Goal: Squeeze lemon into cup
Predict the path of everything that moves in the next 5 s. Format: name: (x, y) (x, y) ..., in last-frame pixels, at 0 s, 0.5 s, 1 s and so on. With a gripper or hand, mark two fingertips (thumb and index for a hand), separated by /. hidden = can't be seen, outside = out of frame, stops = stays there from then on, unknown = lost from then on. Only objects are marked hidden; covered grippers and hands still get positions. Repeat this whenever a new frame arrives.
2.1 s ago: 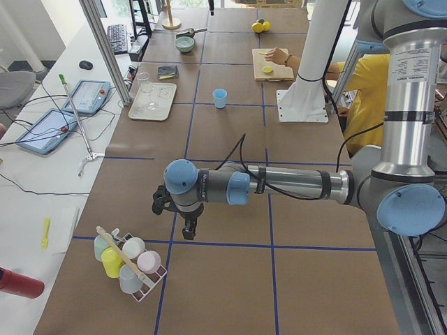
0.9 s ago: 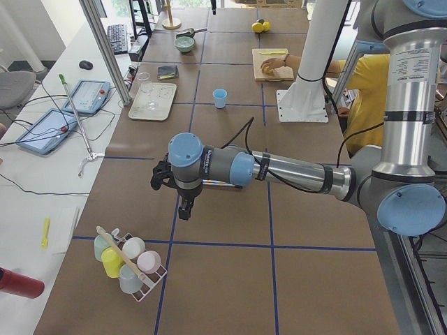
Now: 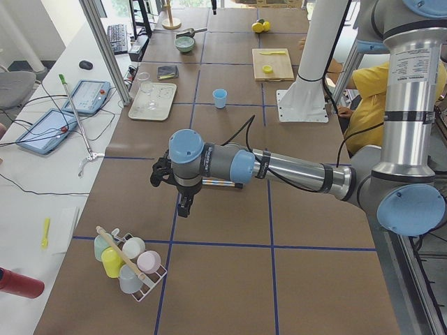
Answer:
robot's right gripper: (214, 16)/(213, 11) (214, 16)/(213, 11) (213, 17)/(212, 13) (220, 32)/(219, 27) (235, 52)/(236, 46) (252, 65)/(252, 59) (263, 71)/(263, 64) (266, 71)/(265, 64) (266, 73)/(266, 65) (267, 74)/(266, 67) (266, 74)/(266, 69)

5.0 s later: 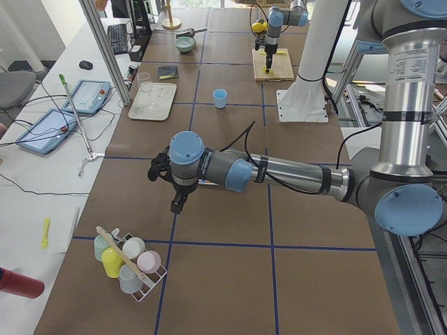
yellow lemon slice: (267, 68) (266, 67) (265, 65) (264, 62) (262, 59) (248, 63) (235, 67) (227, 76) (221, 87) (218, 92) hidden
human hand on the left: outside (21, 15)/(19, 20) (36, 26)/(36, 30) (62, 45)/(64, 48) (88, 64)/(93, 66) (88, 64)/(93, 66) (87, 64)/(92, 66) (96, 52)/(102, 54) (109, 37)/(116, 37) (115, 29)/(124, 29) (115, 29)/(124, 29)
human hand on the right: (103, 7)/(101, 11) (104, 19)/(105, 19) (104, 24)/(108, 23) stops
robot's right gripper: (266, 74)/(266, 69) (265, 72)/(265, 69) (265, 71)/(265, 68) (265, 69)/(265, 65) (261, 65)/(261, 62) (251, 67)/(252, 65) (234, 72)/(236, 69) (221, 83)/(224, 81) (216, 92)/(219, 89) stops

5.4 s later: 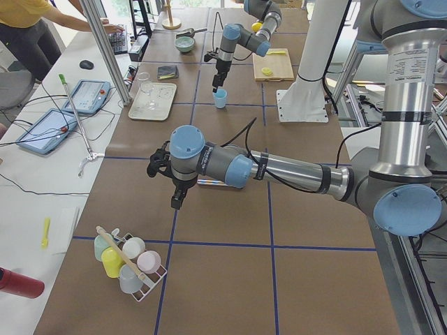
steel muddler with black tip: (220, 184) (220, 184) (220, 184) (220, 184) (220, 184) (220, 184) (221, 159) (223, 119) (218, 92) (209, 73) (210, 67)
human hand on the left: (115, 29)/(124, 29) (112, 31)/(119, 30) (108, 32)/(114, 32) (92, 52)/(98, 53) (83, 63)/(89, 64) (83, 63)/(89, 64) (91, 57)/(97, 58) (104, 46)/(111, 47) (101, 48)/(108, 49) (88, 59)/(94, 60) (84, 63)/(90, 64)
robot's left gripper: (179, 204)/(188, 182) (186, 187)/(192, 167) (195, 186)/(200, 169) (199, 187)/(204, 171) (202, 190)/(207, 175) (205, 189)/(207, 182) (204, 172)/(206, 167) (210, 121)/(213, 116) (209, 76)/(213, 73) (195, 59)/(200, 56) (202, 58)/(206, 55)
robot's right gripper: (214, 93)/(219, 88) (216, 73)/(220, 68) (217, 59)/(220, 54) (218, 58)/(220, 52) (218, 58)/(221, 53) (218, 58)/(221, 53) (218, 58)/(221, 53) (219, 56)/(221, 51) (217, 52)/(219, 46) stops

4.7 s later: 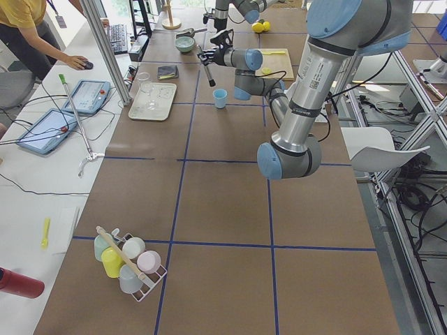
steel muddler with black tip: (206, 66) (212, 68) (215, 71) (216, 77) (217, 80) (218, 83) (214, 77) (205, 65) (199, 77) (196, 105) (192, 134)
human hand on the left: (82, 63)/(89, 64) (85, 63)/(91, 64) (86, 63)/(92, 64) (85, 63)/(92, 65) (84, 63)/(90, 64) (83, 63)/(89, 64) (81, 54)/(87, 55) (78, 39)/(84, 40) outside outside outside
robot's left gripper: (198, 56)/(202, 53) (205, 58)/(208, 55) (208, 63)/(212, 60) (209, 68)/(212, 65) (211, 73)/(214, 70) (212, 77)/(215, 74) (210, 69)/(213, 66) (201, 51)/(204, 48) (186, 57)/(189, 55) (175, 90)/(179, 86) (174, 127)/(177, 122)

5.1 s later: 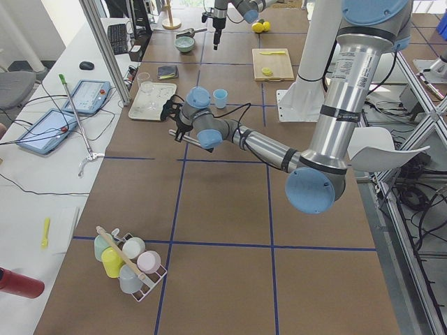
steel muddler with black tip: (191, 140) (200, 160) (209, 180) (213, 183) (217, 185) (219, 186) stops
robot's left gripper: (177, 139)/(179, 134) (189, 173)/(190, 168) (194, 182)/(195, 178) (199, 184)/(201, 179) (202, 189)/(203, 184) (205, 189)/(207, 185) (206, 192)/(207, 187) (206, 192)/(207, 187) (203, 189)/(207, 174) (192, 172)/(198, 156) (179, 190)/(191, 173)
robot's right gripper: (215, 51)/(217, 45) (215, 51)/(217, 45) (215, 51)/(217, 45) (215, 51)/(217, 45) (215, 51)/(217, 45) (215, 51)/(217, 45) (215, 51)/(217, 45) (215, 51)/(217, 45) (214, 49)/(216, 44) (207, 33)/(209, 27) (204, 15)/(205, 10)

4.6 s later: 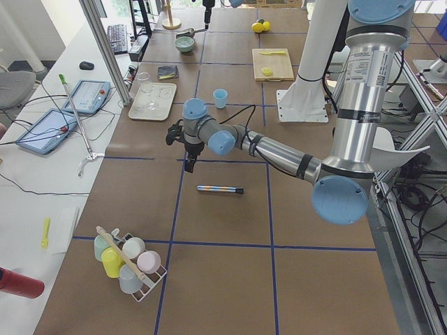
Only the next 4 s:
robot's left gripper: (191, 172)/(198, 156) (178, 194)/(190, 177) (175, 226)/(189, 206) (184, 229)/(195, 207) (186, 236)/(196, 212) (186, 235)/(196, 212) (186, 235)/(196, 212) (190, 241)/(199, 217) (191, 241)/(199, 217)
robot's right gripper: (206, 31)/(208, 25) (204, 14)/(205, 8) (212, 6)/(212, 1) (213, 8)/(213, 2) (213, 10)/(213, 5) stops

